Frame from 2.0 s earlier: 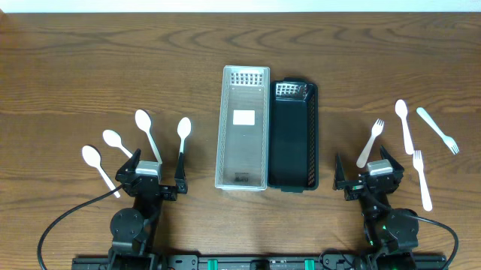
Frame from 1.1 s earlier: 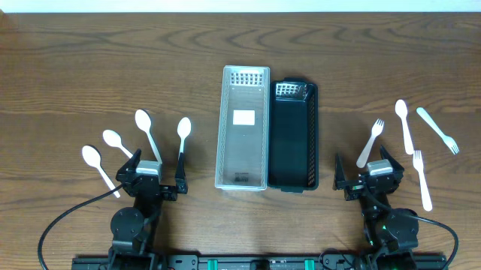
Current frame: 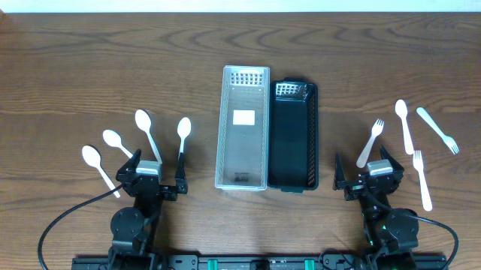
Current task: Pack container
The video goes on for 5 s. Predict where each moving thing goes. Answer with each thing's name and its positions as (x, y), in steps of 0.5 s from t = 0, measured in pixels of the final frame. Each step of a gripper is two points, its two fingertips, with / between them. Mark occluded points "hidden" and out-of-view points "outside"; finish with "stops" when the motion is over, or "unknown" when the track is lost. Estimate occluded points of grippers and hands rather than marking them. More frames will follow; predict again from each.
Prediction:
white plastic fork: (371, 143) (371, 143) (371, 143) (371, 143) (371, 143) (371, 143) (370, 143) (366, 139) (343, 118) (293, 133) (286, 138)
robot's right gripper: (337, 154)/(378, 147) (336, 154)/(372, 152) (366, 119)/(405, 130) (365, 111)/(402, 122) (361, 122)/(394, 134) (358, 123)/(386, 133) (368, 127)/(376, 130) (367, 132)/(374, 134) (335, 89)/(343, 90) (285, 116)/(292, 116) (285, 101)/(310, 101)

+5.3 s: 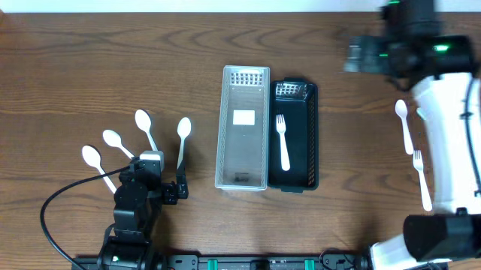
white plastic spoon: (404, 124) (404, 124) (404, 124) (404, 125) (401, 126) (391, 120) (361, 94) (331, 112) (301, 130) (295, 133) (295, 133)
robot's right gripper: (351, 56)/(394, 61) (390, 99)/(421, 102) (387, 116)/(416, 119) (384, 122)/(412, 126) (394, 123)/(400, 124) (391, 125)/(394, 125) (345, 80)/(348, 80) (287, 114)/(289, 114) (282, 121)/(301, 121) (370, 88)/(401, 99) (367, 147)/(403, 163)

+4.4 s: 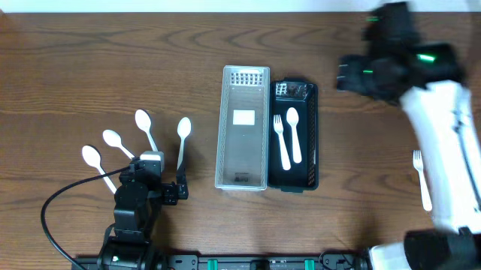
white plastic fork: (422, 179) hidden hidden (422, 179) (421, 180) (416, 181) (414, 180) (405, 174) (400, 149) (395, 124) (345, 122)
robot's right gripper: (344, 79)/(374, 87) (375, 136)/(409, 150) (368, 152)/(404, 167) (403, 160)/(438, 173) (394, 171)/(426, 182) (395, 166)/(422, 176) (399, 171)/(416, 177) (404, 174)/(411, 176) (408, 172)/(411, 173) (400, 127)/(402, 128) (315, 88)/(317, 88)

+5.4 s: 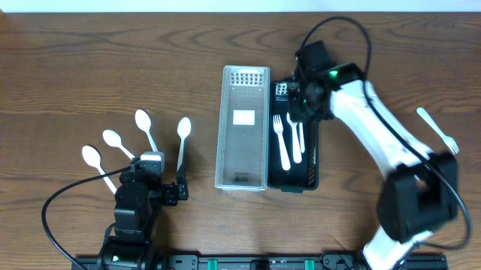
white plastic fork: (300, 124) (292, 137) stops
robot's right gripper: (297, 116)/(299, 116) (291, 127)/(302, 126) (372, 73)/(406, 72) (433, 109)/(467, 110) (434, 134)/(465, 138) (438, 139)/(467, 145) (439, 135)/(468, 138) (434, 138)/(460, 141) (435, 142)/(455, 144) (438, 144)/(450, 146) (430, 140)/(440, 142)

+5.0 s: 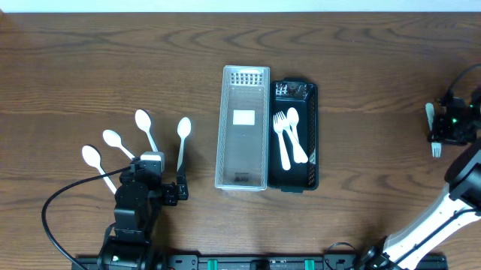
mint green plastic fork: (433, 130) (422, 127) (415, 124) (415, 124) (416, 125) (417, 126) (398, 114) (337, 73) (300, 109) (298, 124) (301, 127)
robot's left gripper: (146, 158)/(183, 161) (146, 158)/(183, 161) (146, 158)/(183, 161) (146, 158)/(183, 161) (146, 158)/(183, 161) (146, 158)/(183, 161) (146, 158)/(183, 161) (146, 158)/(183, 162) (146, 159)/(183, 162) (144, 155)/(182, 158) (128, 154)/(170, 153)
robot's right gripper: (429, 139)/(439, 141) (412, 133)/(421, 133) (408, 134)/(419, 134) (407, 135)/(418, 136) (411, 138)/(420, 139) (412, 138)/(419, 139) (393, 131)/(400, 133) (331, 78)/(339, 78) (290, 123)/(297, 124) (283, 125)/(299, 125) (311, 83)/(350, 83)

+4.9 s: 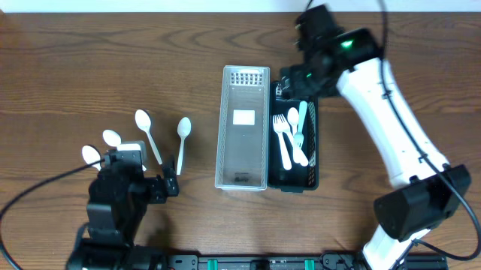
robot's left gripper: (130, 152)/(172, 152) (126, 144)/(170, 141) (140, 129)/(179, 126) (145, 120)/(183, 119) (146, 119)/(183, 117) (151, 123)/(187, 122) (157, 135)/(191, 134) (163, 141)/(192, 141) (177, 139)/(189, 140) (182, 140)/(183, 140) (182, 127)/(183, 127)
robot's right gripper: (292, 88)/(330, 86) (380, 87)/(422, 97) (400, 101)/(445, 116) (368, 128)/(413, 136) (361, 133)/(400, 142) (362, 133)/(401, 143) (361, 133)/(401, 143) (361, 133)/(401, 143) (361, 133)/(401, 143) (361, 133)/(401, 143) (370, 131)/(408, 143)

